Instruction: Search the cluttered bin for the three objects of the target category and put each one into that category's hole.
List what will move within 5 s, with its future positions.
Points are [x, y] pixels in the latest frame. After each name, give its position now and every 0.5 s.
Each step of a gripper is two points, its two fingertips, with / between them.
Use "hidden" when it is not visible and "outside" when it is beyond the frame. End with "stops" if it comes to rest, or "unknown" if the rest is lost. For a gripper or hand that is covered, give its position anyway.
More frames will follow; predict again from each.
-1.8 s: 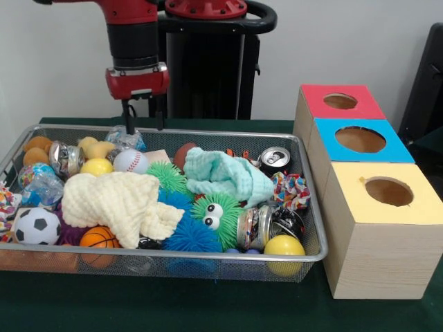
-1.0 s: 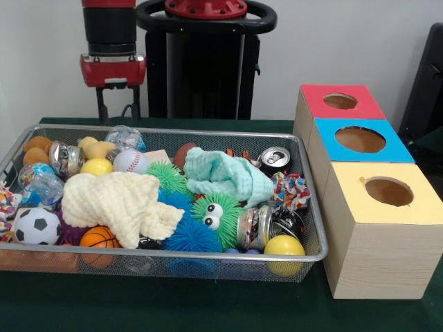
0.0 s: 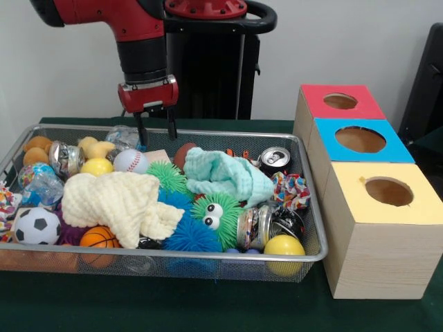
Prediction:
gripper: [171, 139]/[150, 145] [168, 140]/[148, 145] [166, 139]/[145, 144] [134, 126]/[111, 129] [144, 125]/[122, 128] [159, 128]/[139, 132] [159, 128]/[138, 133] [156, 128]/[136, 132] [139, 124]/[117, 127] [132, 122]/[109, 124] [151, 128]/[130, 132]

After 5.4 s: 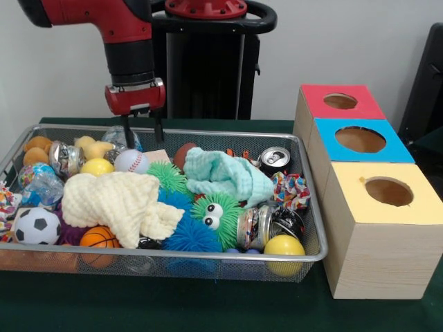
yellow plush duck: [93, 148] [93, 149] [92, 149] [85, 147] [84, 151] [84, 154] stops
crushed silver can: [66, 160] [66, 160] [66, 160] [59, 157] [57, 158] stops
blue globe ball: [37, 178] [37, 178] [37, 178] [29, 176] [26, 176] stops
gripper: [157, 142]/[136, 147] [153, 149]/[132, 154] [152, 149]/[131, 154] [126, 145]/[104, 149] [101, 134]/[78, 137] [101, 133]/[77, 136] [115, 136]/[91, 139] [121, 155]/[98, 161] [126, 164]/[104, 174] [128, 163]/[105, 173] [142, 150]/[118, 160]

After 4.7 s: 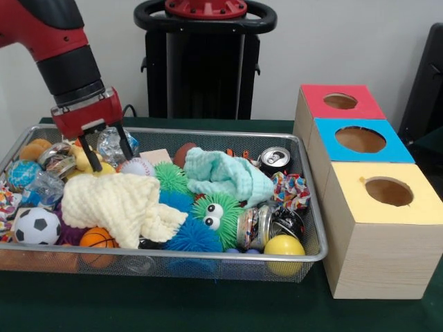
gripper: [127, 161]/[103, 171] [171, 138]/[149, 149] [235, 121]/[215, 134] [245, 116]/[226, 129] [206, 78]/[182, 83] [231, 38]/[212, 31] [270, 66]/[262, 56] [240, 91]/[228, 82] [129, 108]/[106, 101] [24, 109]/outside [27, 121]/outside

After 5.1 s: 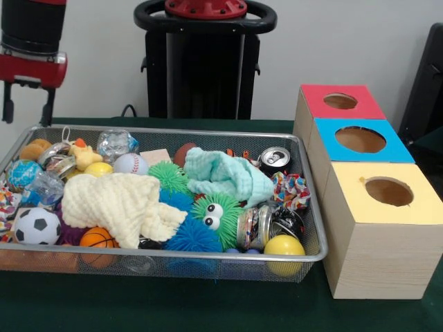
gripper: [30, 123]/[1, 120] [70, 131]/[41, 130] [82, 147]/[52, 147] [87, 162]/[59, 163] [83, 164]/[56, 165] [71, 162]/[44, 163] [71, 167]/[43, 168] [63, 183]/[34, 183] [63, 197]/[34, 198] [65, 199]/[37, 200] [54, 202]/[54, 202]

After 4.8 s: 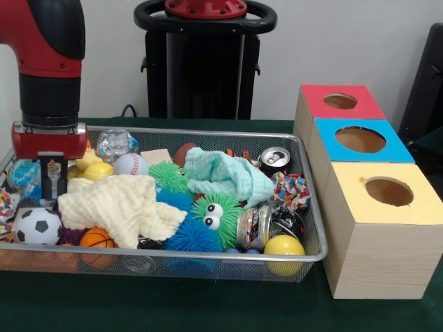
gripper: [55, 201]/[51, 201] [54, 202]/[54, 202] [50, 199]/[45, 199] [52, 197]/[22, 198] [52, 193]/[21, 193] [66, 178]/[37, 179] [79, 174]/[51, 175] [80, 176]/[52, 177] [74, 179]/[47, 180] [73, 180]/[45, 182] [71, 179]/[42, 181]

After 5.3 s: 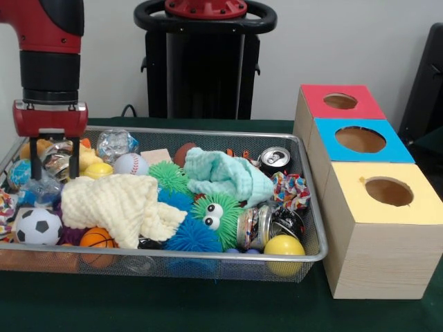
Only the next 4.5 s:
crushed plastic bottle with blue label: [39, 190] [30, 190] [24, 187] [18, 186] [12, 187] [11, 187] [12, 187] [12, 187] [16, 191] [24, 195]
gripper: [68, 179]/[40, 181] [54, 179]/[25, 180] [40, 180]/[10, 181] [37, 180]/[8, 180] [13, 177]/[8, 177] [10, 176]/[10, 176] [21, 177]/[4, 176] [28, 176]/outside [38, 188]/[10, 188] [65, 211]/[39, 211]

